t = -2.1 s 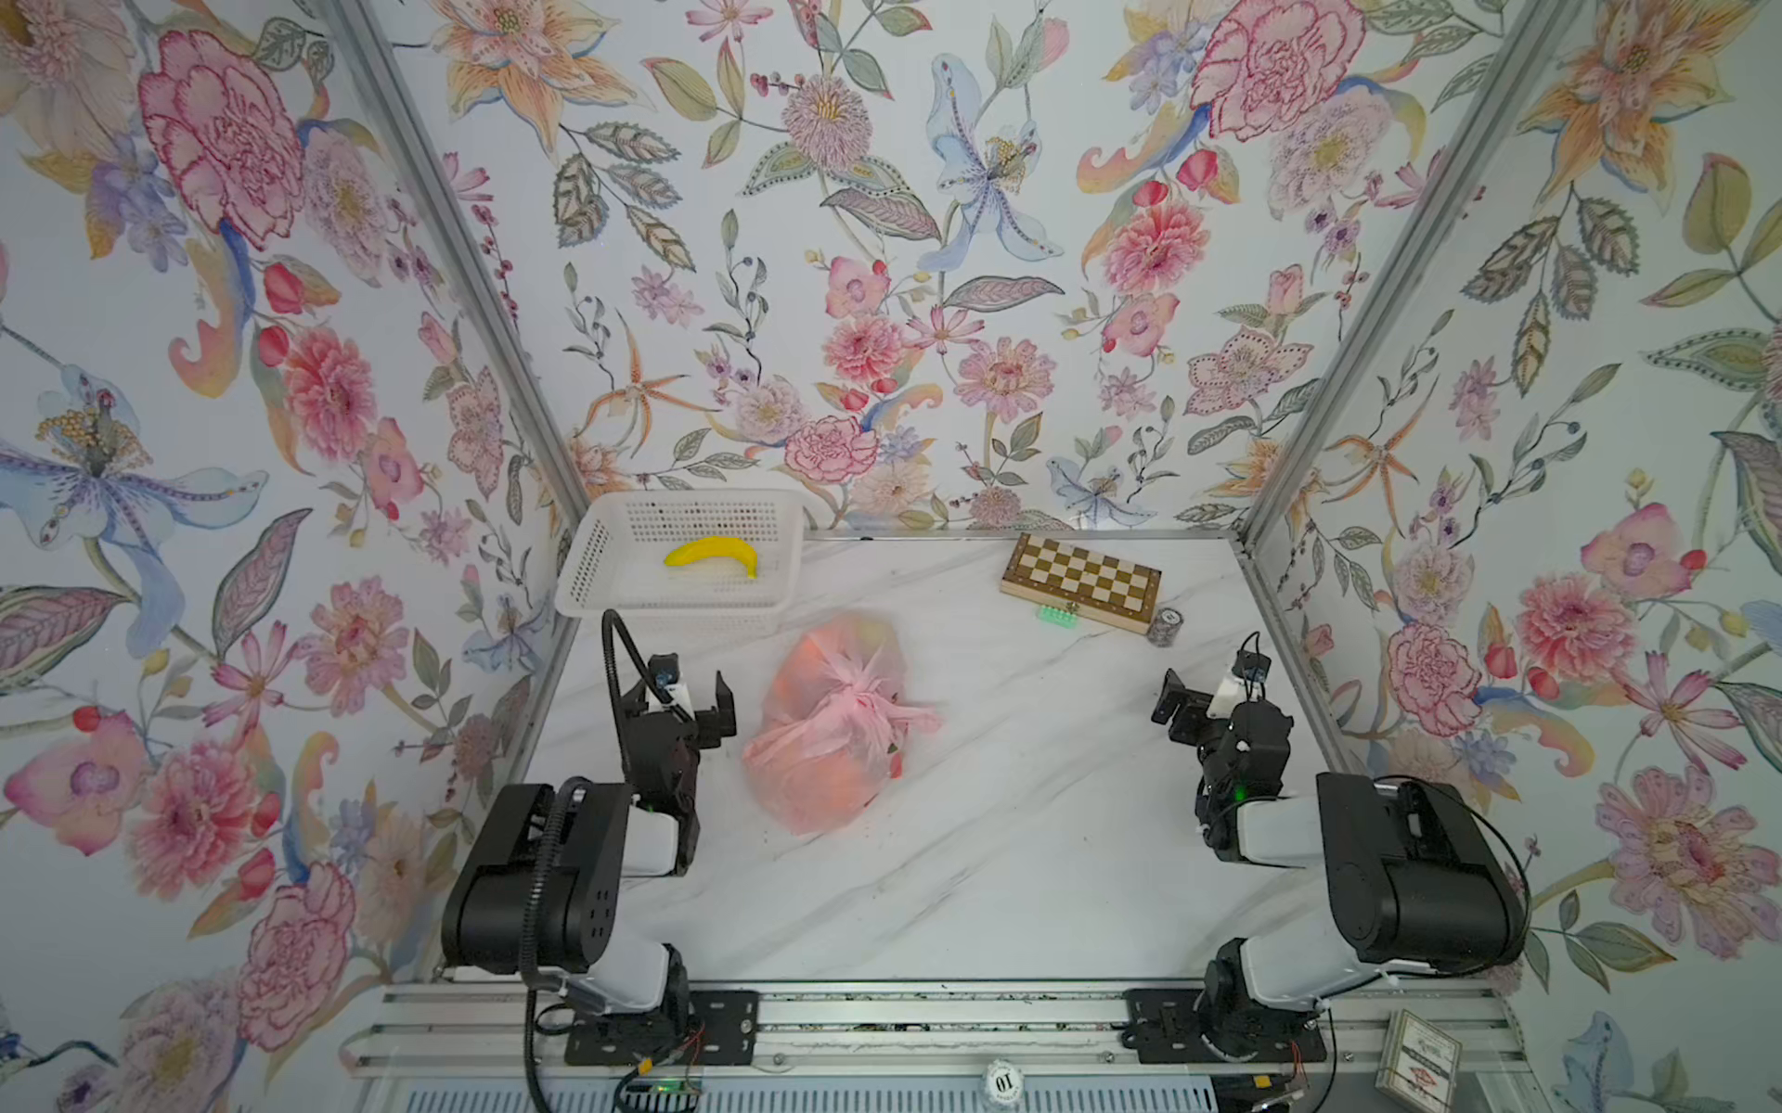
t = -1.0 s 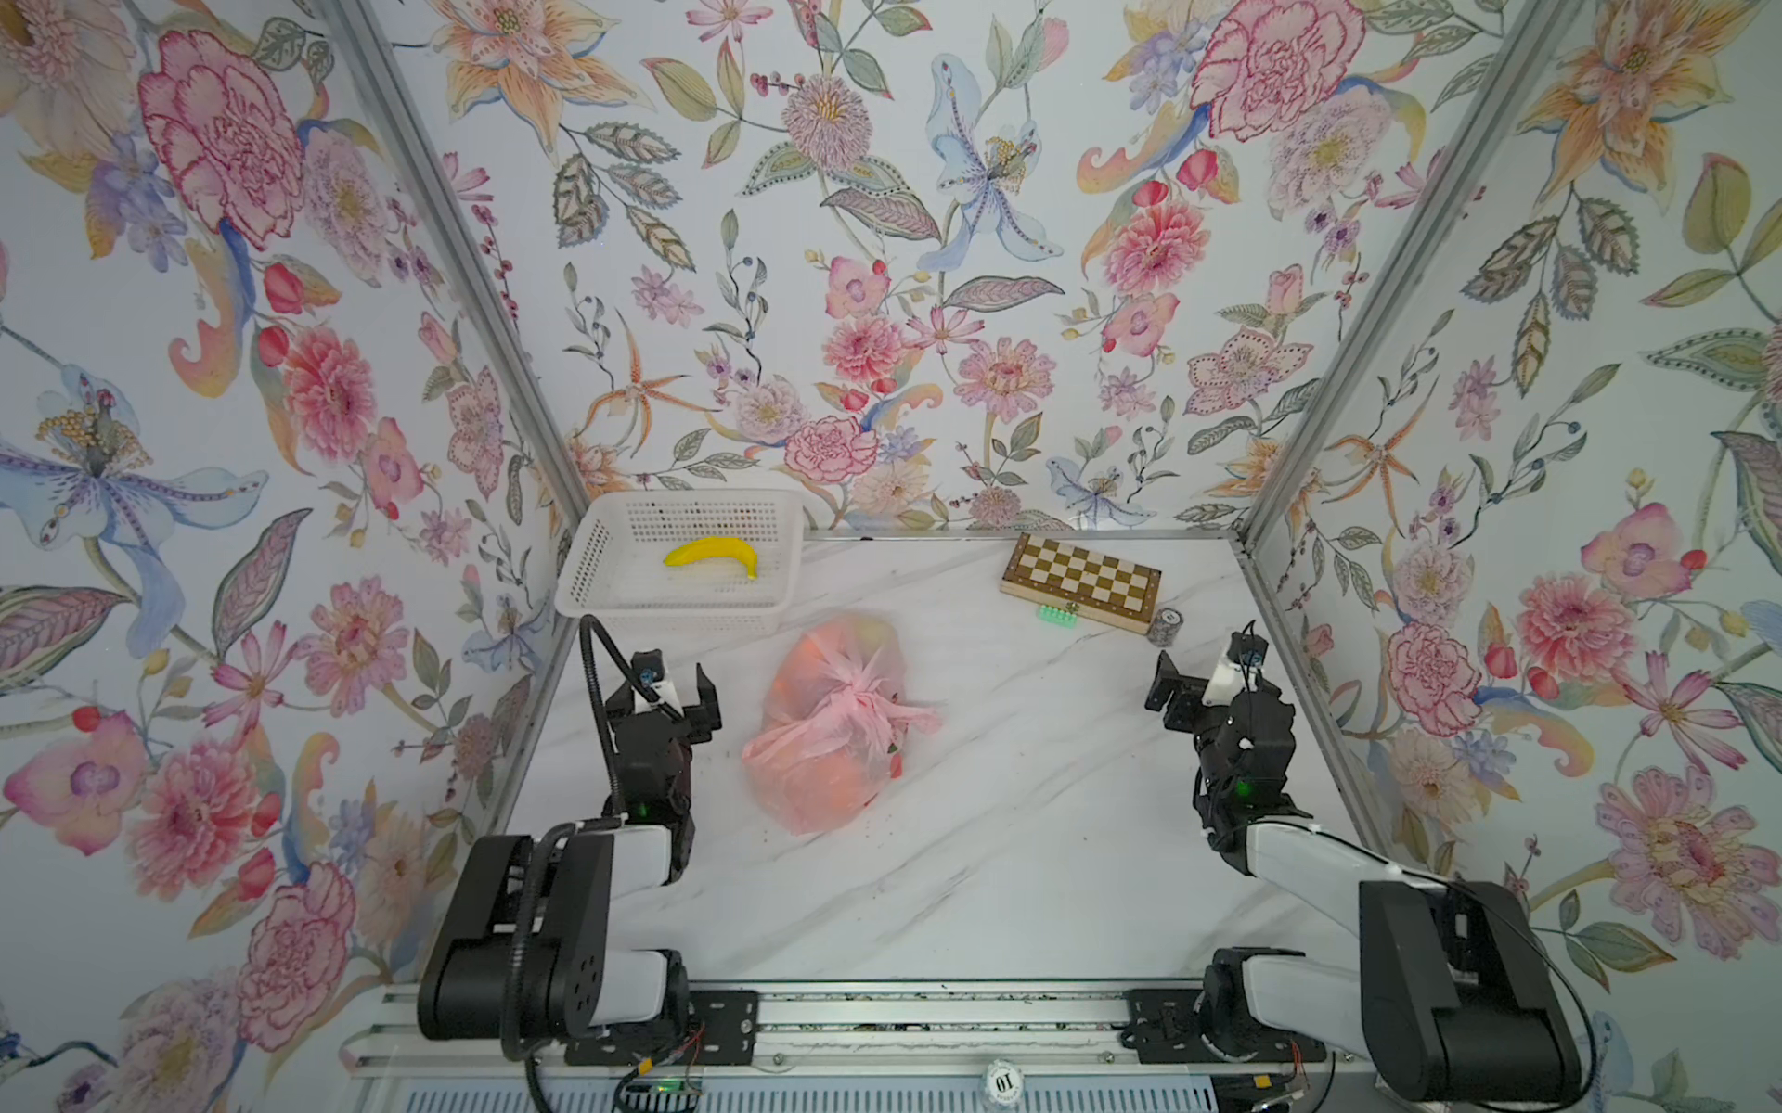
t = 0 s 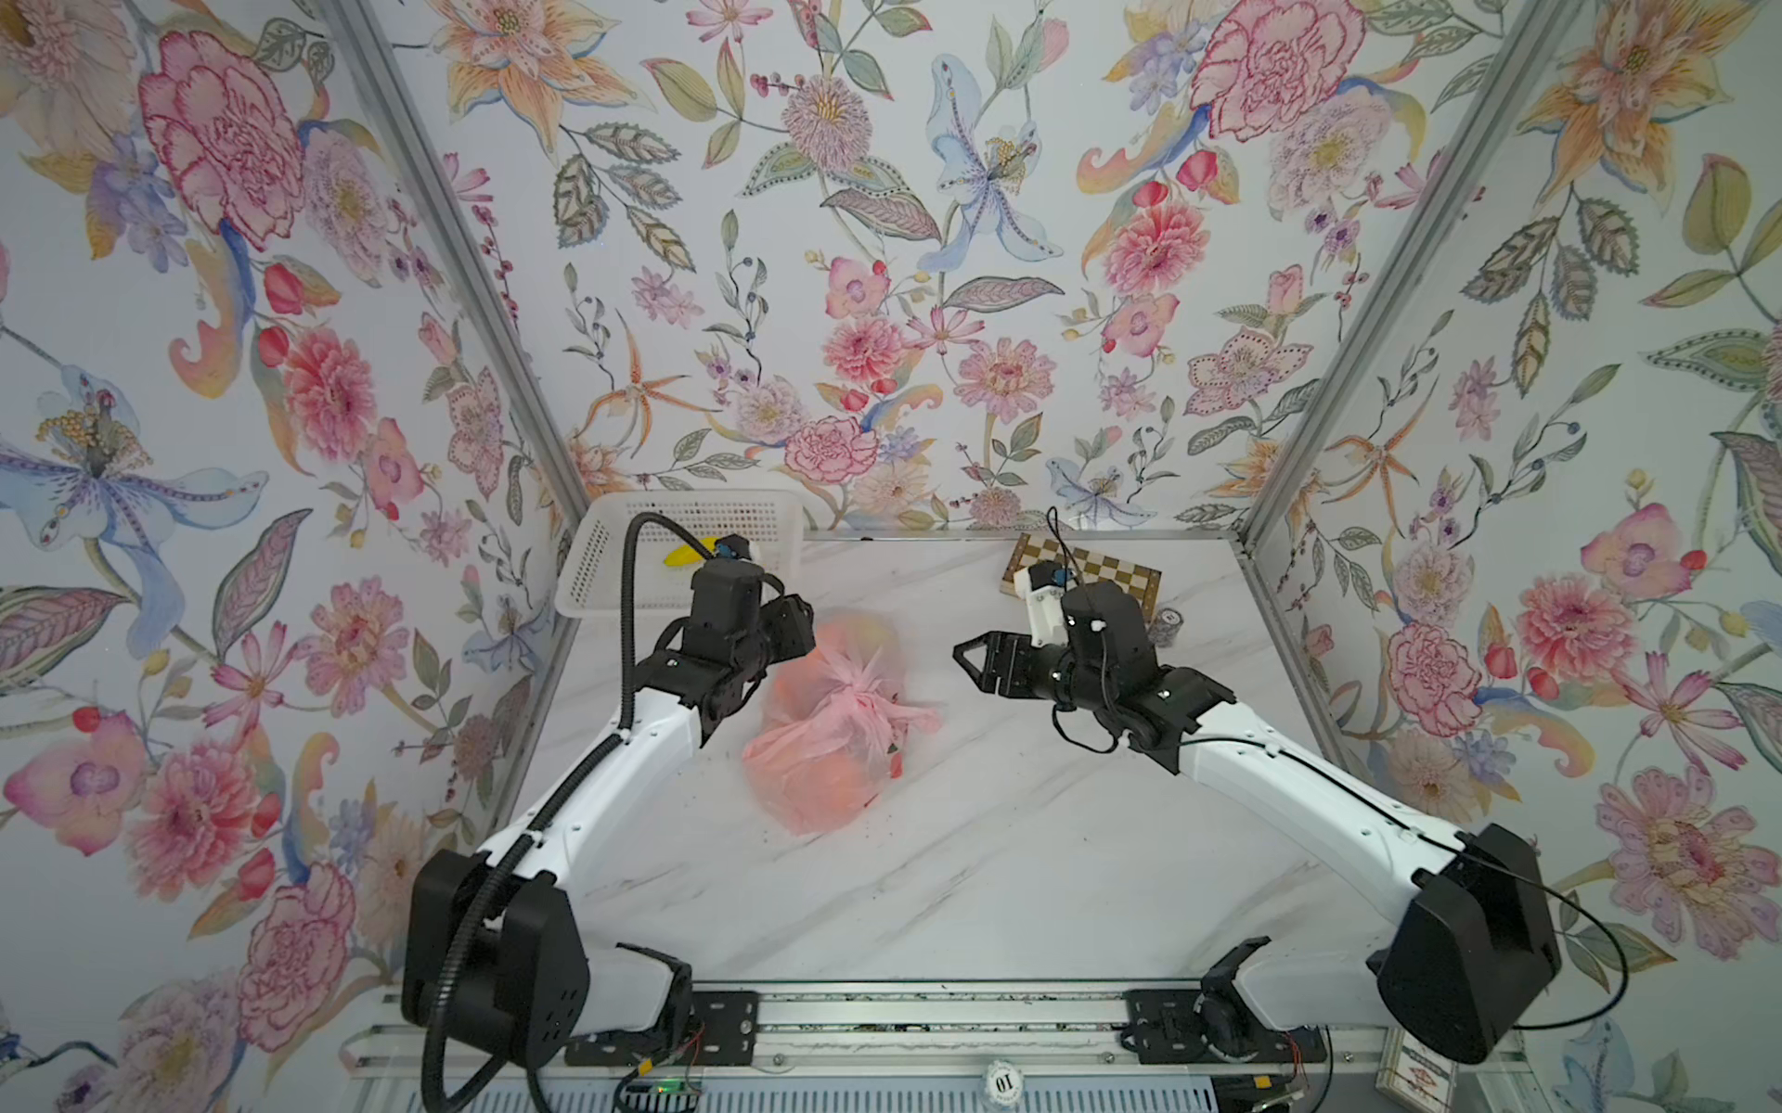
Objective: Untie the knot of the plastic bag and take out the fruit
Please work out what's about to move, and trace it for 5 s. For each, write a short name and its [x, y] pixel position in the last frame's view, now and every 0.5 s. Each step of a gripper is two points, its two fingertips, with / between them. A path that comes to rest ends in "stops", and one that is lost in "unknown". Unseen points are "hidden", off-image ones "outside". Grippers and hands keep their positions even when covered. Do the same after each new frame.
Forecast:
pink plastic bag: [830, 721] [830, 721] [827, 722] [824, 723] [841, 729] [846, 732] [846, 732] [858, 741] [866, 745] stops
yellow fruit: [788, 771] [788, 771] [788, 771] [788, 771] [788, 768] [788, 765] [788, 765] [801, 772] [812, 777] [823, 778] [834, 776]
robot's left gripper: [774, 619]/[809, 609] [800, 645]/[840, 635] [818, 653]/[844, 647] [829, 651]/[830, 650] [796, 652]/[798, 652] [768, 625]/[797, 618] [775, 627]/[831, 630] [811, 633]/[861, 675] [870, 658]/[885, 714] [887, 667]/[887, 669] [860, 602]/[861, 603]
robot's right gripper: [956, 651]/[994, 654] [875, 670]/[908, 675] [850, 699]/[873, 702] [870, 726]/[872, 727] [927, 716]/[929, 716] [927, 708]/[954, 707] [864, 699]/[900, 695] [909, 733]/[910, 733] [924, 738]/[924, 738] [928, 736]/[929, 735] [944, 749]/[945, 748]

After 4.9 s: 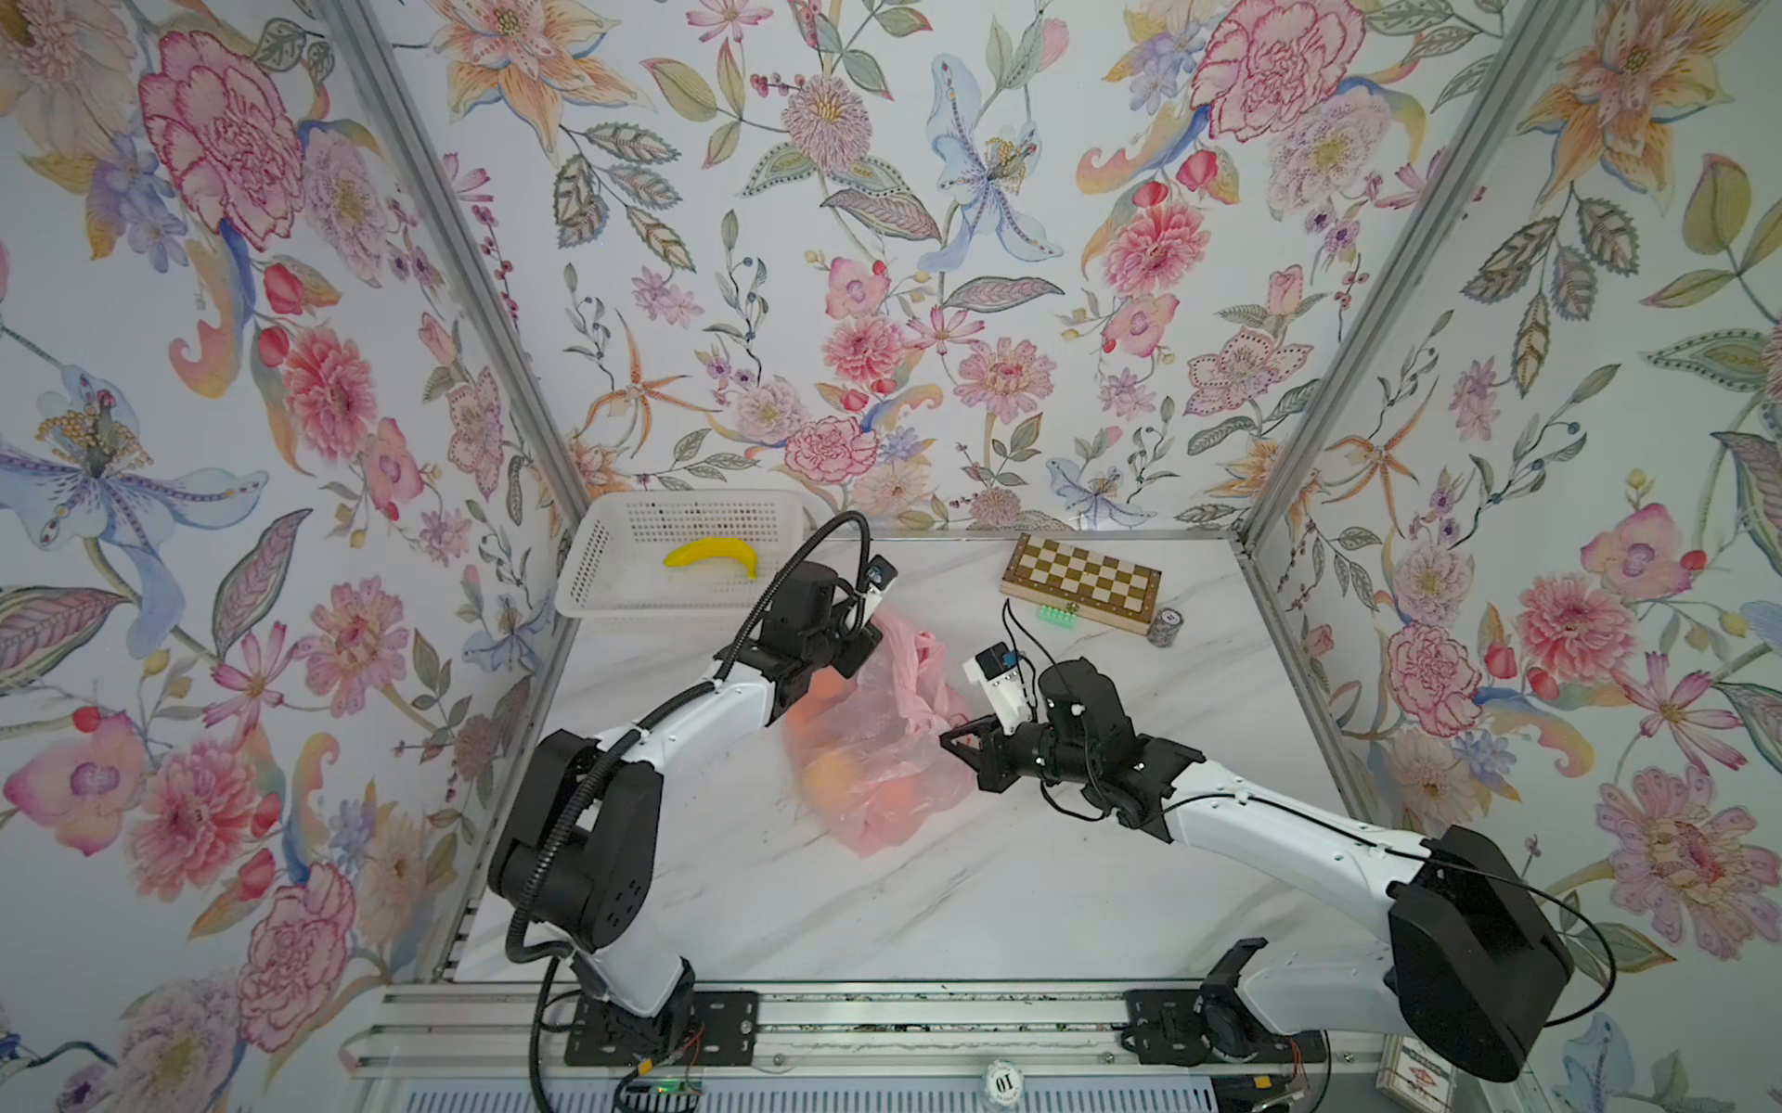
robot's left gripper: [866, 613]/[867, 614] [822, 588]/[842, 594] [791, 584]/[831, 582] [833, 645]/[889, 641] [856, 689]/[918, 702] [782, 713]/[840, 718] [747, 670]/[808, 661] [796, 601]/[842, 591] [776, 502]/[802, 485] [765, 564]/[800, 551] [885, 639]/[911, 638]
robot's right gripper: [941, 741]/[942, 740] [942, 800]/[954, 791] [953, 675]/[992, 667] [939, 678]/[983, 675] [950, 683]/[964, 681] [991, 660]/[993, 660] [994, 666]/[996, 666] [968, 682]/[970, 682] [929, 715]/[931, 715] [934, 696]/[936, 695] [933, 689]/[935, 689]

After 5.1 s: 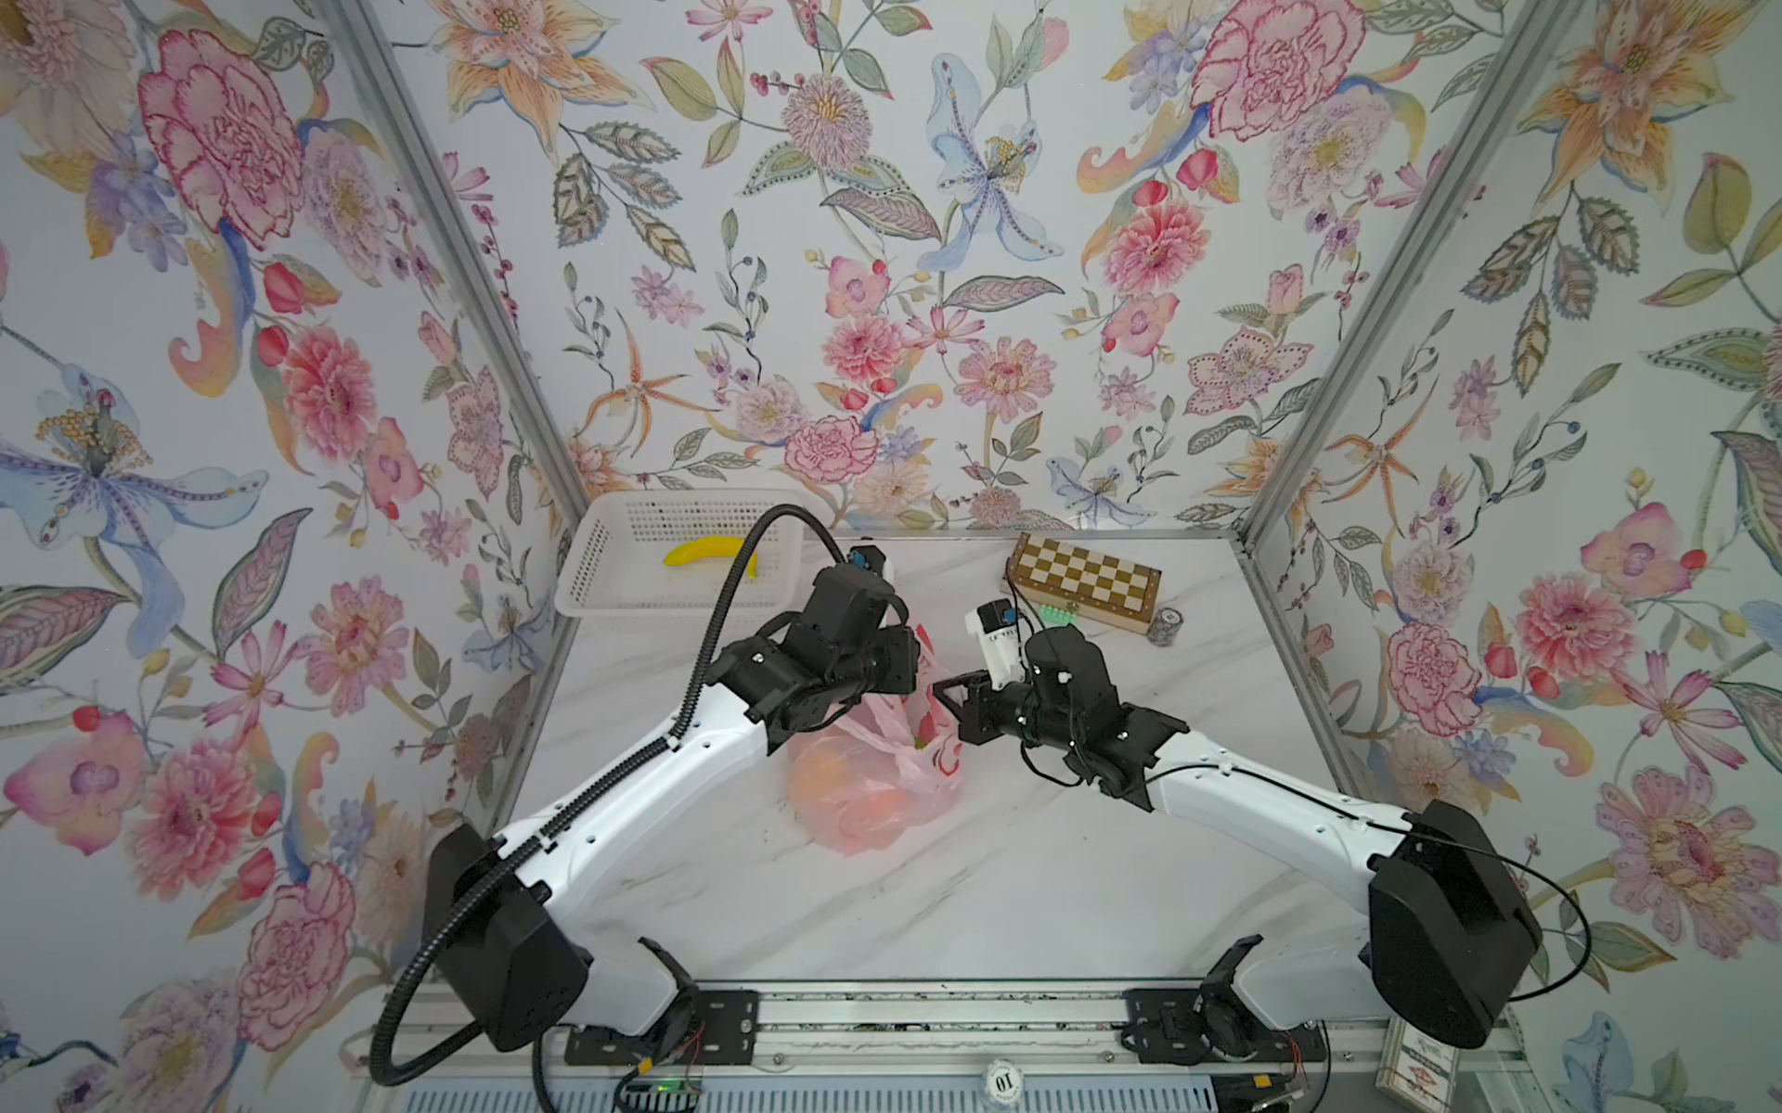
yellow fruit: [824, 776] [826, 781] [828, 788] [834, 791] [850, 782] stops
robot's left gripper: [893, 648]/[918, 649] [850, 669]/[904, 673] [790, 682]/[853, 693] [689, 699]/[754, 691] [760, 627]/[822, 627] [852, 610]/[901, 655] [872, 643]/[905, 681] [876, 638]/[877, 639] [864, 585]/[866, 586] [861, 561]/[867, 563] [841, 615]/[898, 641]
robot's right gripper: [934, 689]/[936, 689] [940, 689]/[941, 689] [946, 684]/[947, 683] [1037, 658]/[1039, 659] [1009, 678]/[1052, 677] [992, 676]/[1040, 670] [983, 694]/[1030, 685] [979, 695]/[1027, 687] [919, 686]/[968, 673] [906, 711]/[958, 689] [905, 776]/[955, 745]

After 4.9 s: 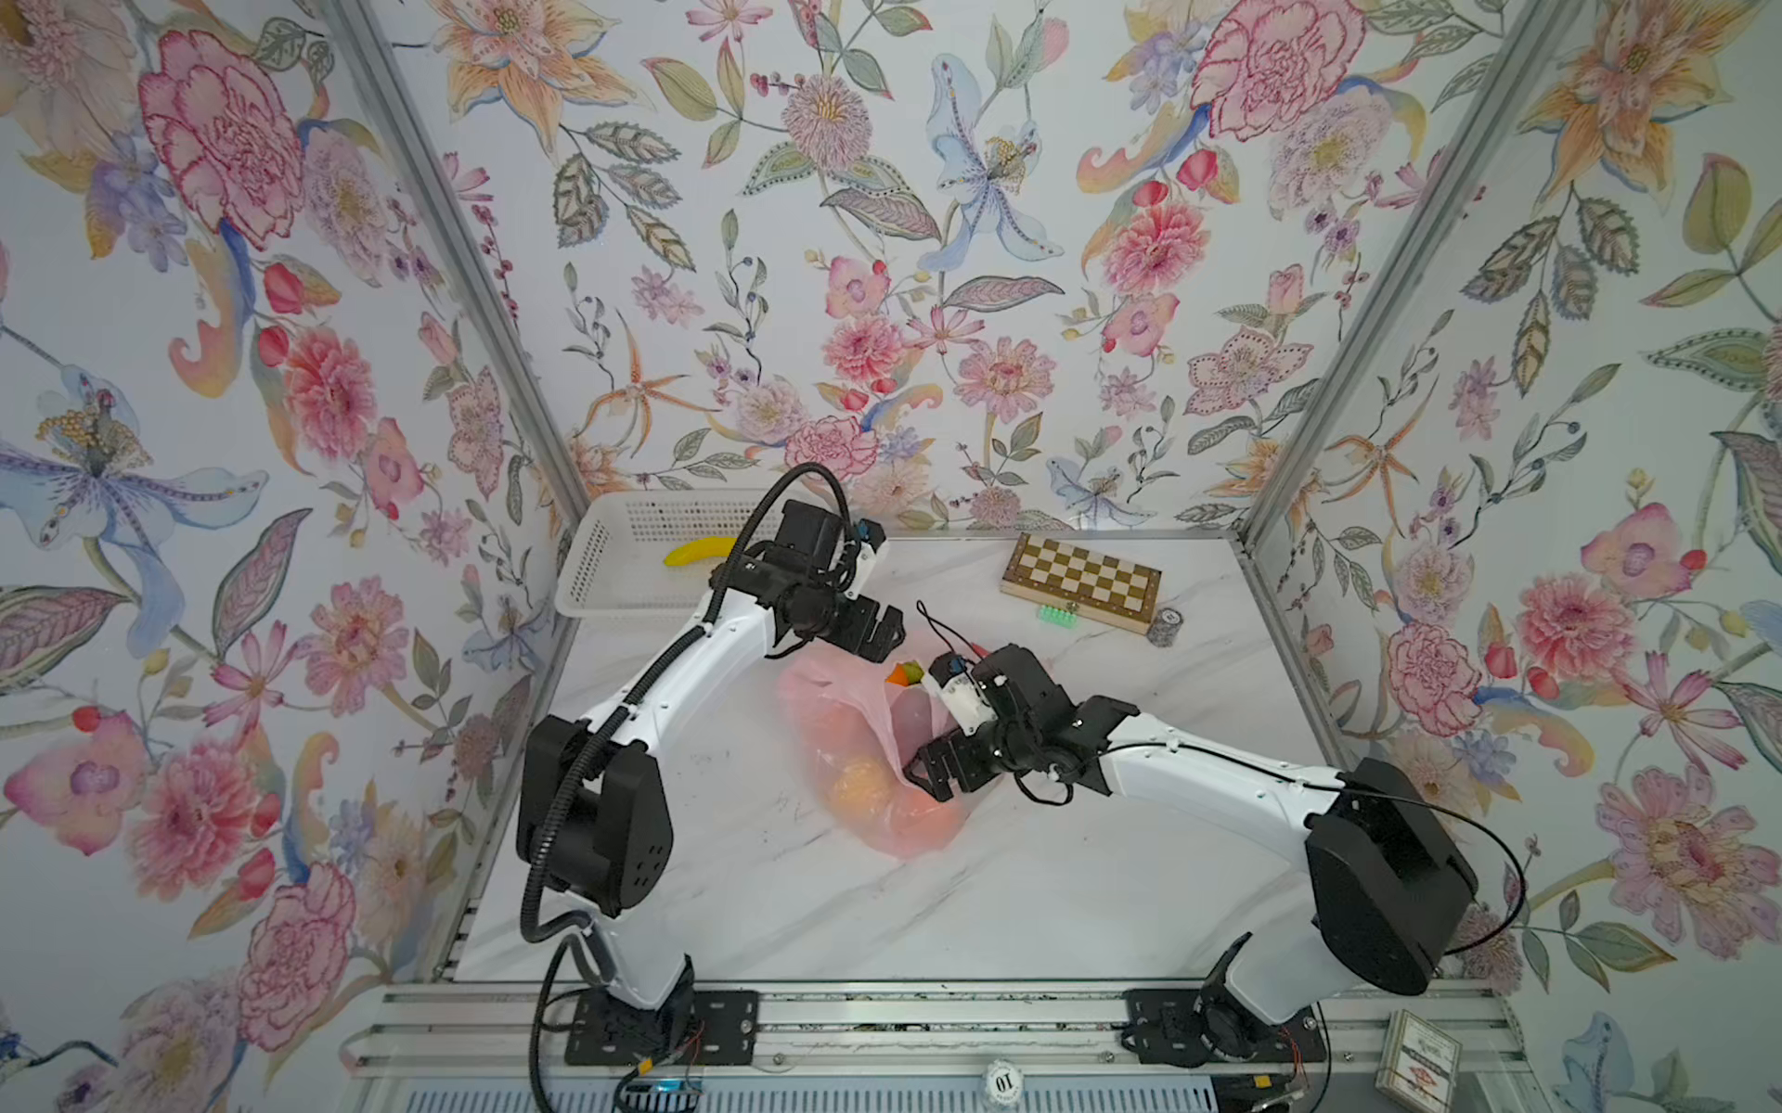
yellow fruit: [863, 787] [858, 787] [865, 785] [837, 758] [832, 752] [831, 750] [830, 748] [831, 747] [841, 739] [841, 758] [847, 764]
robot's left gripper: [843, 611]/[900, 636] [853, 648]/[882, 668] [862, 615]/[863, 616] [846, 549]/[848, 549] [822, 574]/[861, 577] [814, 580]/[847, 581] [829, 678]/[863, 683] [794, 717]/[828, 720] [786, 785]/[805, 785] [798, 807]/[817, 809] [804, 819]/[824, 821]
robot's right gripper: [906, 774]/[956, 743] [904, 776]/[954, 746] [917, 799]/[934, 788] [890, 897]/[891, 896] [884, 859]/[923, 826] [908, 690]/[962, 684] [976, 703]/[1013, 705] [930, 685]/[989, 679] [865, 684]/[920, 678] [886, 756]/[947, 746] [872, 727]/[933, 729]

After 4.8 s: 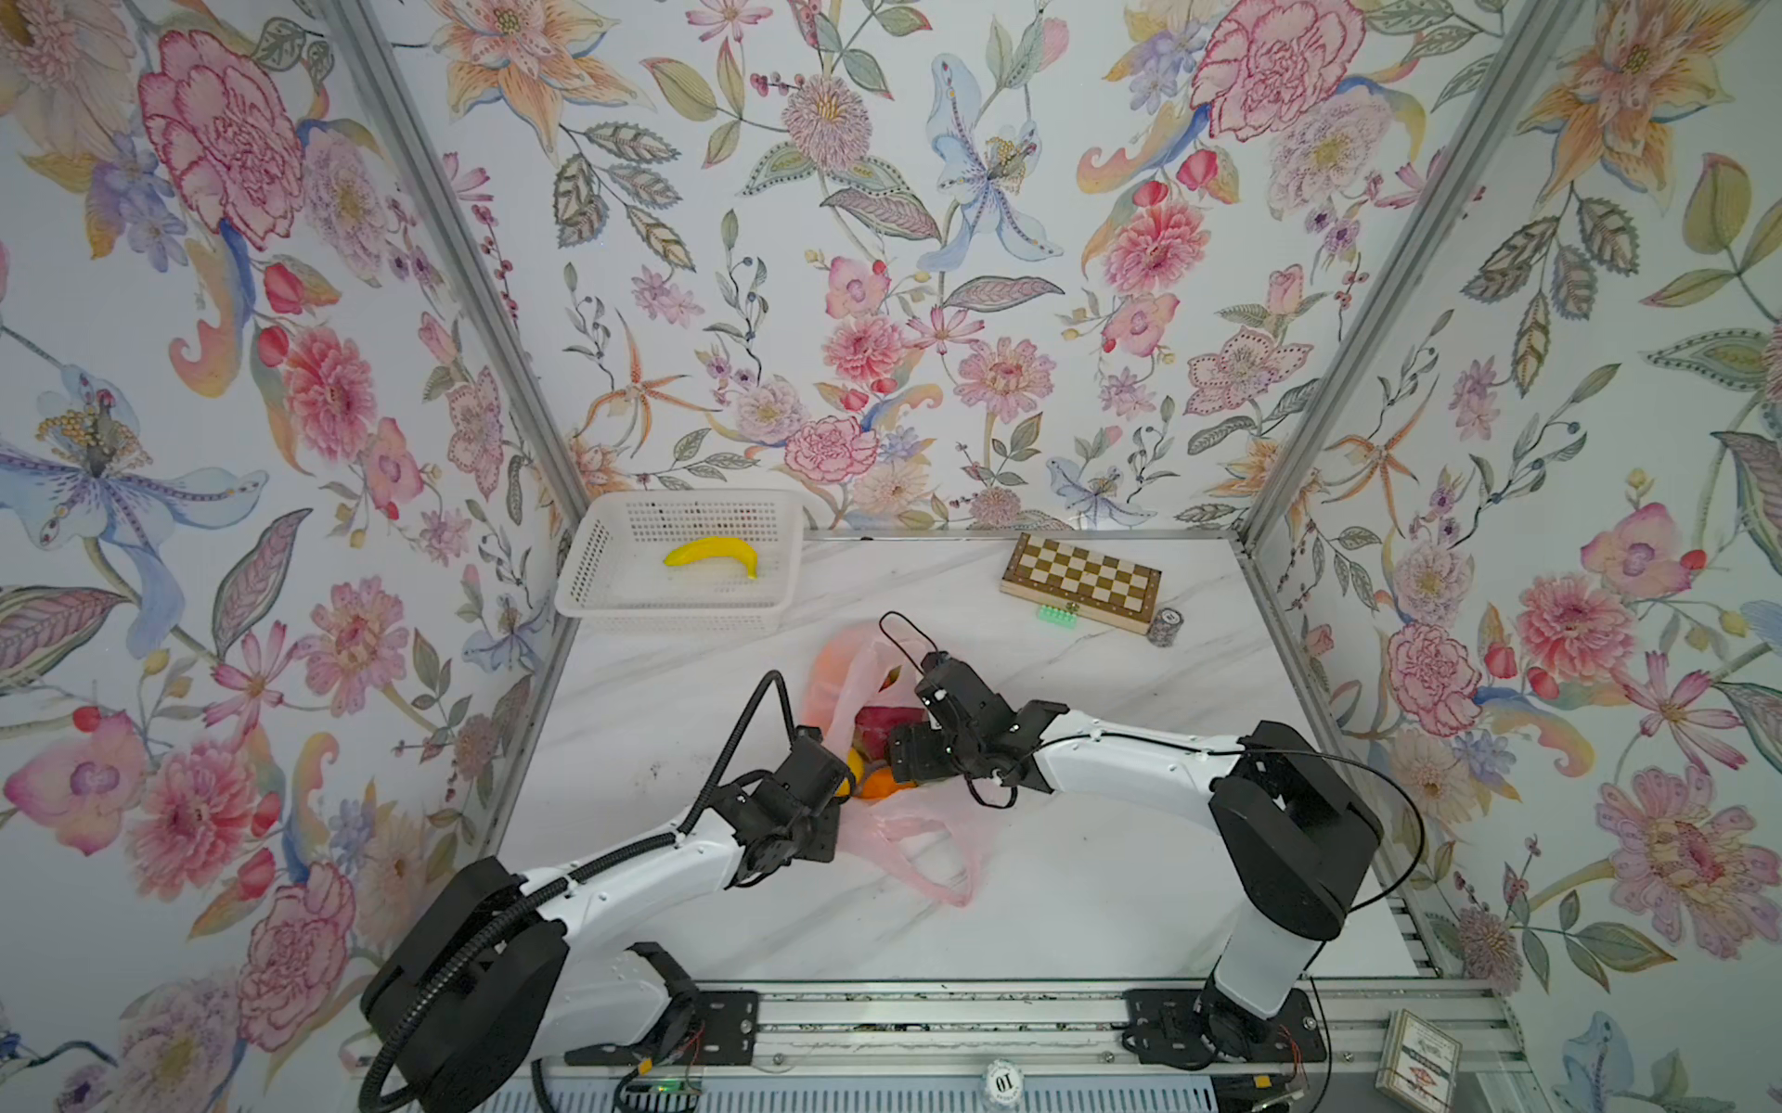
red dragon fruit: [891, 729] [889, 724] [890, 718] [896, 718] [901, 723] [918, 690] [939, 628] [948, 605] [949, 600] [908, 555] [794, 480]
robot's left gripper: [803, 822]/[822, 825] [801, 815]/[825, 818] [787, 792]/[845, 802] [792, 706]/[862, 714] [813, 662]/[853, 666] [809, 630]/[860, 633] [838, 585]/[903, 616] [900, 586]/[955, 650] [928, 598]/[955, 633] [886, 546]/[926, 576] [752, 458]/[798, 465]
robot's right gripper: [886, 754]/[946, 744] [861, 711]/[920, 724] [854, 700]/[903, 712] [870, 708]/[917, 717] [880, 716]/[925, 719] [900, 707]/[940, 704] [944, 622]/[971, 636] [941, 605]/[958, 626] [941, 604]/[958, 626] [973, 594]/[990, 615] [978, 608]/[1001, 627]

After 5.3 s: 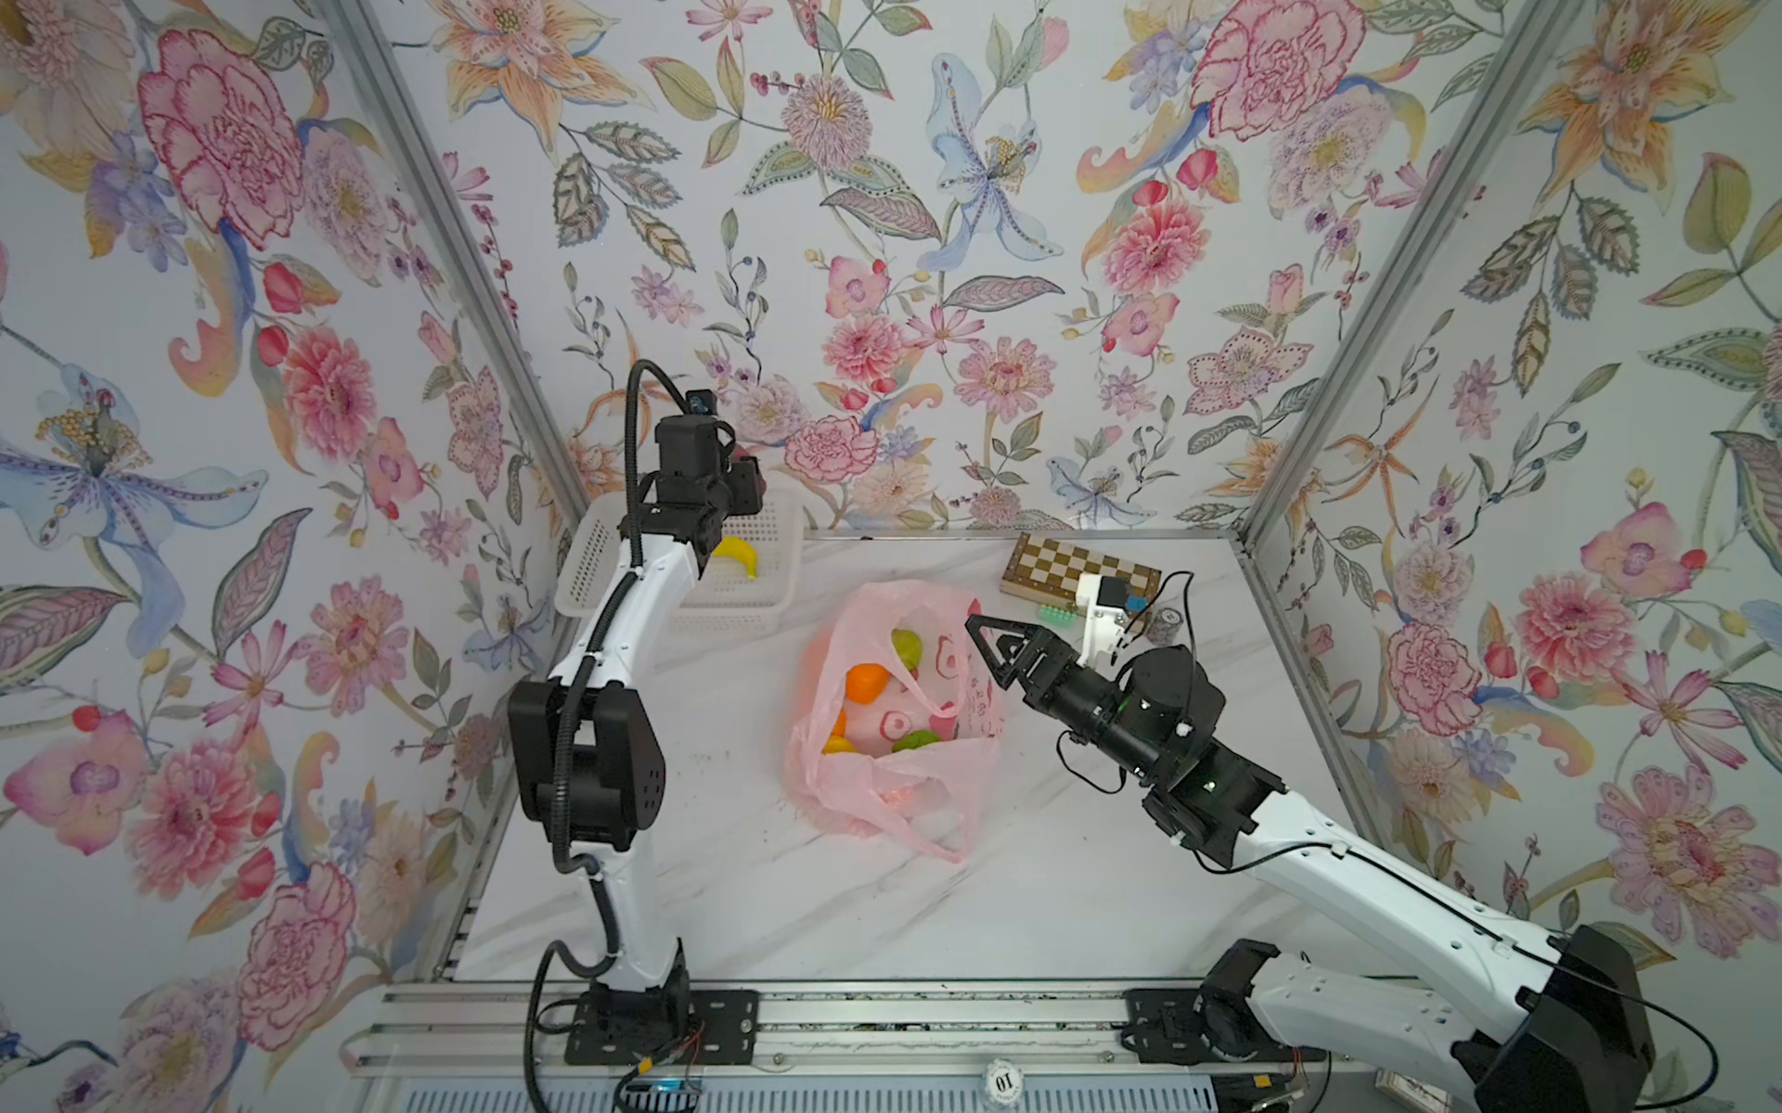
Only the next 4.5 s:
red dragon fruit: [735, 484] [728, 526] [736, 558] [741, 573] stops
orange fruit: [866, 684] [866, 684] [866, 684] [866, 684] [866, 684] [869, 705] [877, 767] [882, 778] stops
robot's left gripper: [708, 471]/[749, 469] [699, 534]/[729, 519] [704, 570]/[750, 546] [690, 561]/[740, 535] [741, 545]/[789, 530] [777, 689]/[828, 683] [802, 747]/[842, 744] [807, 771]/[839, 768] stops
robot's right gripper: [970, 621]/[998, 640] [960, 632]/[993, 652] [954, 634]/[988, 654] [959, 640]/[997, 660] [917, 654]/[965, 659] [867, 723]/[895, 720] [860, 827]/[886, 819] [869, 760]/[910, 754] [887, 734]/[944, 728] [905, 745]/[950, 742]

